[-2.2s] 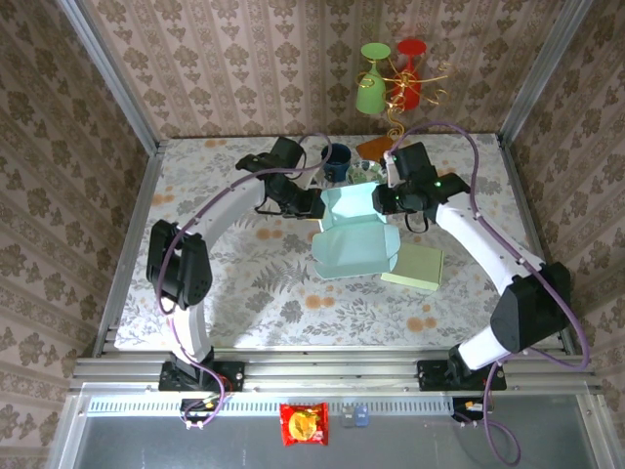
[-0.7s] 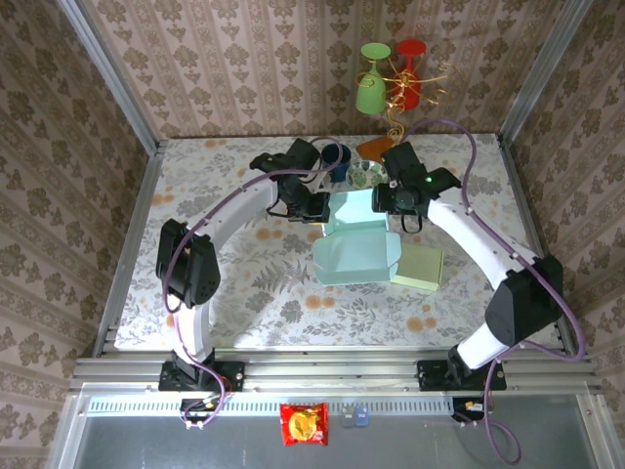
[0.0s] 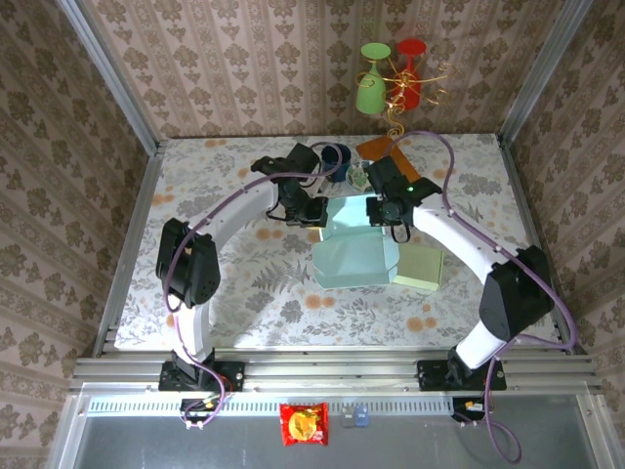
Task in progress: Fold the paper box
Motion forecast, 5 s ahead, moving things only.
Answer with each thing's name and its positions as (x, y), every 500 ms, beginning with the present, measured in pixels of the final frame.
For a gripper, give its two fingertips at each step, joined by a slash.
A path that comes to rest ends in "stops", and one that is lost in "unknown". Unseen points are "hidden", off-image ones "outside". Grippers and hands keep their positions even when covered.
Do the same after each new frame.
light blue paper box: (355, 242) (347, 254) (341, 262) (341, 260) (339, 260) (337, 261) stops
robot's left gripper: (321, 227)/(322, 227) (313, 244)/(314, 244) (314, 246)/(315, 246) (314, 245)/(317, 244) (315, 247)/(317, 246) (315, 247)/(317, 247) (305, 252)/(315, 251) (302, 240)/(314, 238) (304, 233)/(314, 233) (311, 232)/(312, 232) (308, 230)/(312, 230)
robot's right gripper: (379, 214)/(386, 214) (370, 232)/(371, 231) (368, 235)/(370, 234) stops

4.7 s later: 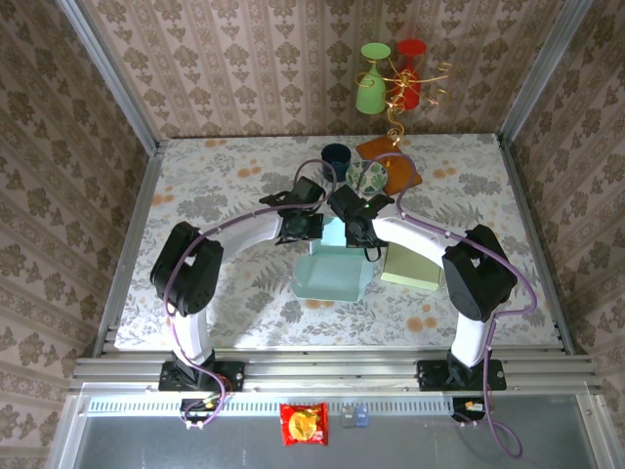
robot's right gripper: (367, 239)/(368, 239) (365, 238)/(367, 238) (365, 239)/(367, 239) (364, 238)/(366, 238) (364, 241)/(366, 241) (365, 242)/(367, 242) (365, 243)/(366, 243) (361, 244)/(363, 245) (359, 246)/(360, 247) stops

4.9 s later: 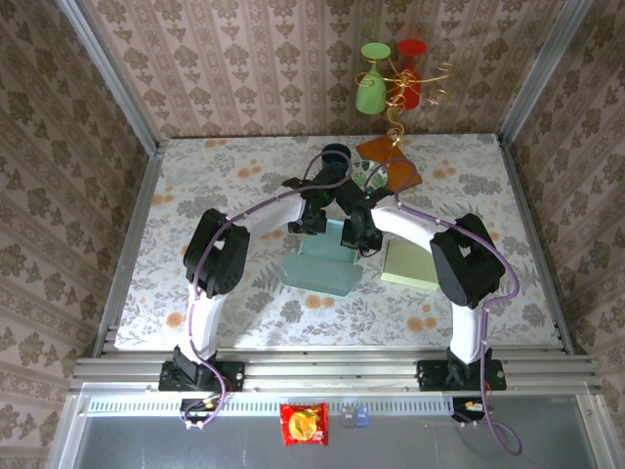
light blue paper box: (324, 259) (325, 256) (323, 256) (326, 251) (330, 246) (333, 241) (339, 241) (346, 241) (341, 241) (345, 225) (337, 216)
robot's left gripper: (304, 229)/(308, 229) (306, 217)/(321, 219) (313, 216)/(327, 218) (275, 186)/(290, 185) (263, 236)/(272, 234) (288, 237)/(294, 234) (308, 223)/(313, 220) (321, 219)/(325, 217) (311, 217)/(319, 214) (271, 216)/(280, 214) (272, 233)/(281, 232)
robot's right gripper: (357, 248)/(358, 248) (359, 252)/(360, 252) (361, 252)/(362, 252) (366, 267)/(367, 269) (349, 259)/(353, 270) (341, 209)/(353, 223) (324, 214)/(340, 222) (326, 221)/(338, 227) (329, 214)/(330, 214) (347, 193)/(347, 194) (347, 191)/(347, 192)

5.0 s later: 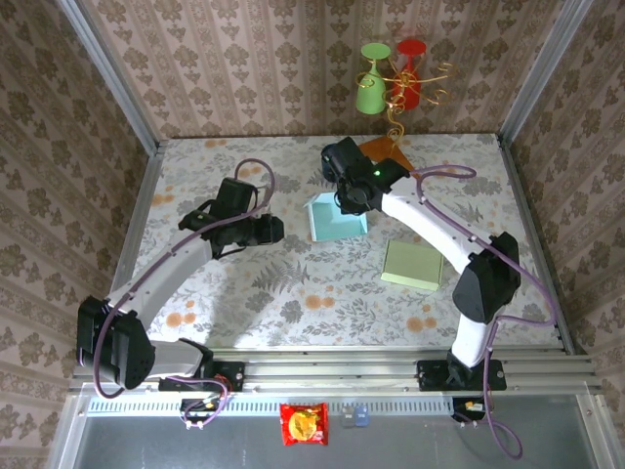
light blue paper box: (337, 216) (343, 228) (342, 223) (342, 222) (342, 222) (342, 221) (338, 219) (330, 213) (325, 212) (323, 215) (321, 217)
robot's left gripper: (272, 233)/(281, 232) (274, 239)/(283, 238) (280, 224)/(292, 225) (288, 212)/(300, 214) (305, 207)/(316, 210) (305, 210)/(312, 212) (311, 208)/(312, 209) (305, 201)/(306, 201) (294, 191)/(294, 191) (293, 199)/(293, 199) (293, 205)/(294, 205)
robot's right gripper: (347, 191)/(347, 192) (345, 188)/(346, 199) (372, 171)/(383, 178) (377, 210)/(392, 208) (372, 201)/(385, 198) (365, 198)/(374, 195) (370, 198)/(371, 197) (362, 198)/(362, 198) (345, 189)/(346, 189) (340, 198)/(344, 198) (330, 209)/(350, 216)

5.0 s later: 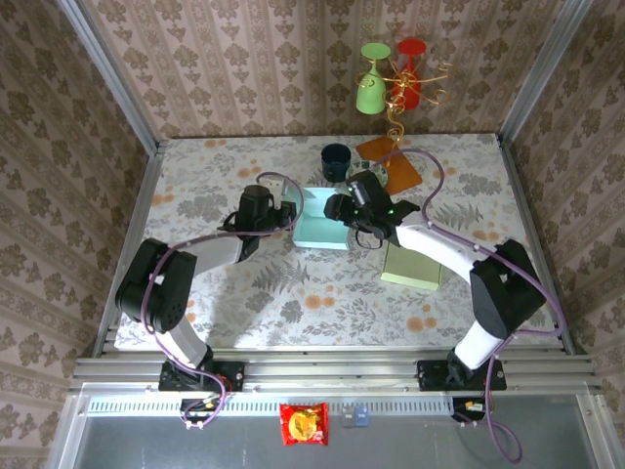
light blue paper box: (321, 217) (324, 221) (327, 224) (329, 227) (328, 229) (325, 230) (323, 234) (323, 238) stops
robot's left gripper: (293, 205)/(294, 205) (292, 206)/(293, 206) (294, 209)/(296, 209) (300, 210)/(301, 211) (304, 211)/(305, 211) (304, 208)/(306, 209) (300, 216)/(303, 217) (298, 225)/(303, 227) (289, 237)/(300, 239) (285, 247)/(297, 248) (248, 205)/(265, 199)
robot's right gripper: (330, 209)/(350, 216) (339, 210)/(361, 221) (369, 176)/(386, 189) (354, 200)/(367, 214) (351, 214)/(361, 227) (347, 218)/(355, 230) (343, 226)/(349, 235) (342, 234)/(348, 241) (343, 235)/(350, 242) (345, 238)/(354, 247) (343, 239)/(357, 251)

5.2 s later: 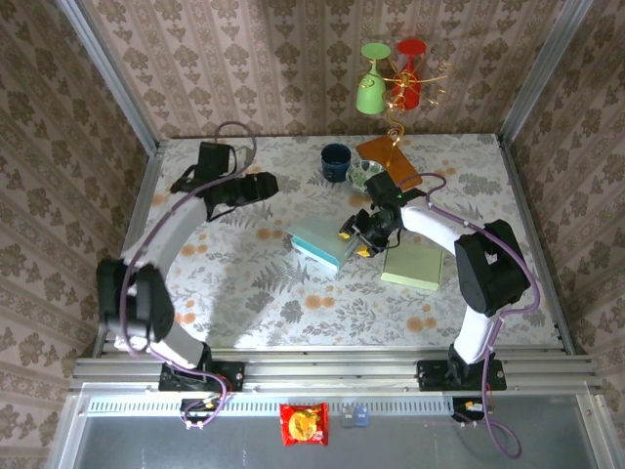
robot's left gripper: (259, 194)/(276, 188) (291, 221)/(306, 219) (291, 237)/(304, 236) (290, 251)/(300, 249) (292, 254)/(300, 252) (288, 239)/(298, 236) (296, 243)/(305, 242) (299, 247)/(304, 246) (294, 245)/(298, 244) (293, 244)/(296, 243) (285, 232)/(294, 230)
robot's right gripper: (343, 239)/(357, 251) (340, 237)/(355, 250) (341, 242)/(355, 254) (342, 242)/(351, 248) (347, 242)/(358, 247) (348, 246)/(363, 257) (343, 243)/(358, 255) (342, 244)/(360, 257) (338, 241)/(357, 255) (330, 235)/(344, 247) (329, 230)/(337, 242)

